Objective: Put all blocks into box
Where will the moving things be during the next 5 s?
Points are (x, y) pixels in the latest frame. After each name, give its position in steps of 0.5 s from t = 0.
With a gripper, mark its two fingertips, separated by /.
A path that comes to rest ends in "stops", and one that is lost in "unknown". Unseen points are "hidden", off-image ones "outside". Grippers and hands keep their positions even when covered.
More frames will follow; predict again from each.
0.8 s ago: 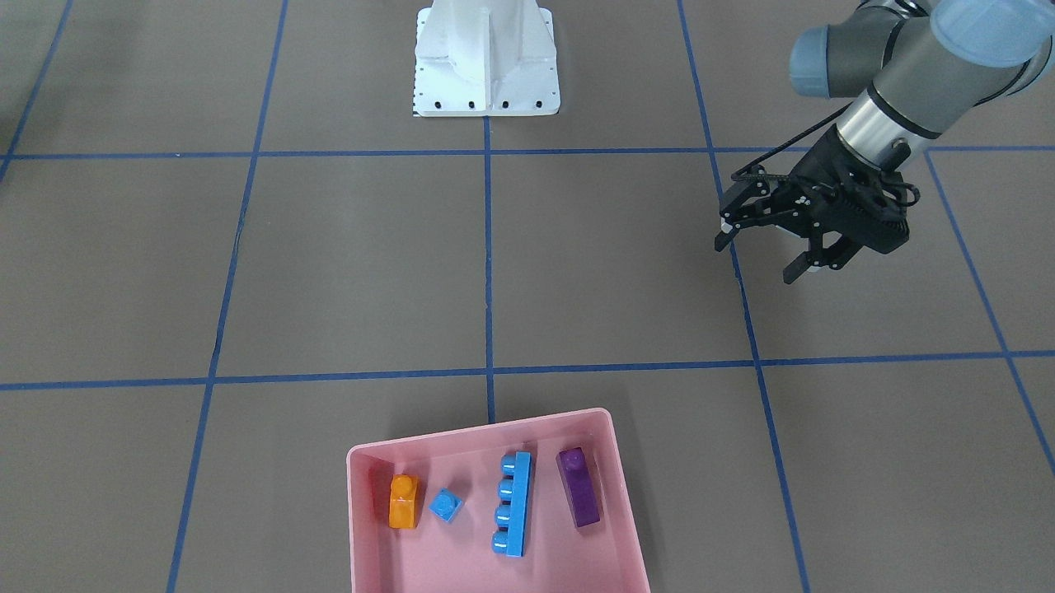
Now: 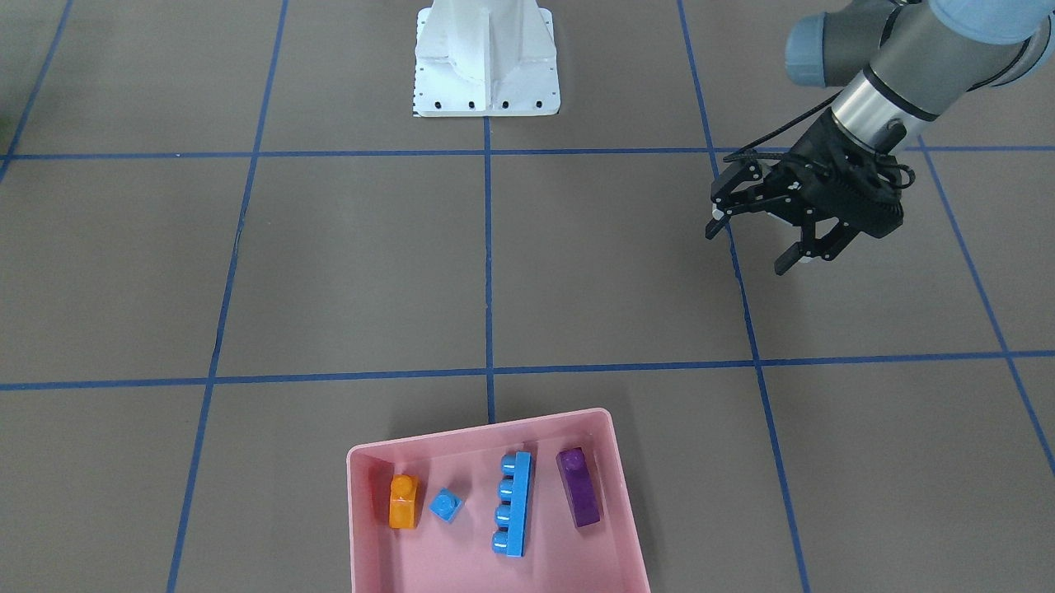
green block: hidden hidden hidden hidden hidden hidden (33, 229) (179, 322) (324, 415) (425, 470) (471, 480)
robot's left gripper: (774, 270)/(710, 237) (769, 270)/(706, 236) (769, 269)/(706, 235) (786, 267)/(723, 235) (888, 272)/(821, 245) outside/(985, 231) outside outside stops
robot's right gripper: outside outside outside outside outside outside (24, 218)/outside (210, 280)/(179, 285) (374, 377)/(342, 377) (452, 488)/(421, 485) (510, 506)/(481, 501)

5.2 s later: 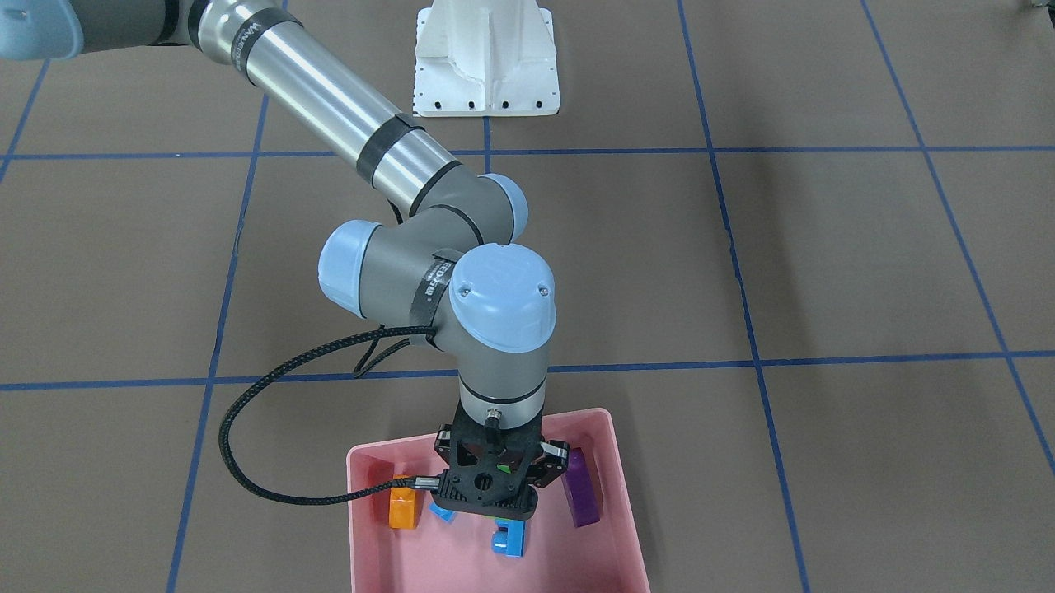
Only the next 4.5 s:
green block: (493, 484) (479, 484) (465, 484) stops
robot's right gripper: (515, 495)/(487, 490) (530, 486)/(460, 477) (492, 462)/(410, 457) (318, 430)/(226, 442) (59, 375)/outside outside outside outside outside outside

